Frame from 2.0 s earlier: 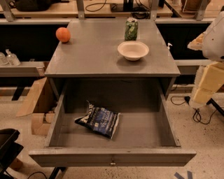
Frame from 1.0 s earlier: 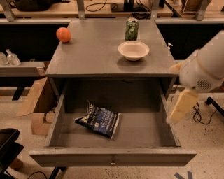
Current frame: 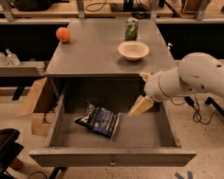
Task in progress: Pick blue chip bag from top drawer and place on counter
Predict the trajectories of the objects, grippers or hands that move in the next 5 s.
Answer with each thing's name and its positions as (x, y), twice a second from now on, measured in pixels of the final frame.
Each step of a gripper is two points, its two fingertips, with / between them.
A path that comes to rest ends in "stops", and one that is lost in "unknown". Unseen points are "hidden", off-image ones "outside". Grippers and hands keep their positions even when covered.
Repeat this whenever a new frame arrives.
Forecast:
blue chip bag: (99, 120) (99, 120) (99, 120) (99, 120) (99, 120) (99, 120) (98, 121) (91, 122) (89, 122) stops
robot gripper: (131, 115)/(140, 74) (127, 112)/(139, 71) (122, 120)/(132, 79) (117, 128)/(125, 86) (109, 127)/(115, 88) (102, 130)/(109, 94) (93, 133)/(99, 107) (90, 131)/(95, 112) (89, 130)/(93, 114) stops

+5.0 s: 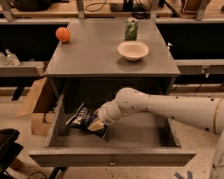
blue chip bag: (88, 121) (88, 121) (88, 121) (88, 121) (88, 121) (88, 121) (88, 121) (86, 116) (79, 100) (68, 75) (65, 56)
robot gripper: (90, 129)/(93, 114) (90, 129)/(93, 114) (90, 129)/(93, 114) (90, 129)/(93, 114) (89, 129)/(93, 114) (89, 129)/(93, 114) (89, 129)/(92, 114) (87, 123)/(91, 109) (81, 107)/(85, 95) (71, 82)/(75, 71) (68, 63)/(72, 52)

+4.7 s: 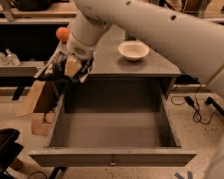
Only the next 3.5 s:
blue chip bag: (65, 67) (64, 50) (73, 30) (86, 17) (96, 22) (90, 34) (88, 39) (87, 40)
robot gripper: (69, 75)/(73, 64) (68, 57)/(71, 47) (75, 38)/(78, 28) (85, 25)/(89, 16) (96, 29)/(99, 19) (91, 41)/(94, 30) (90, 45)/(92, 34) (89, 46)/(92, 35)

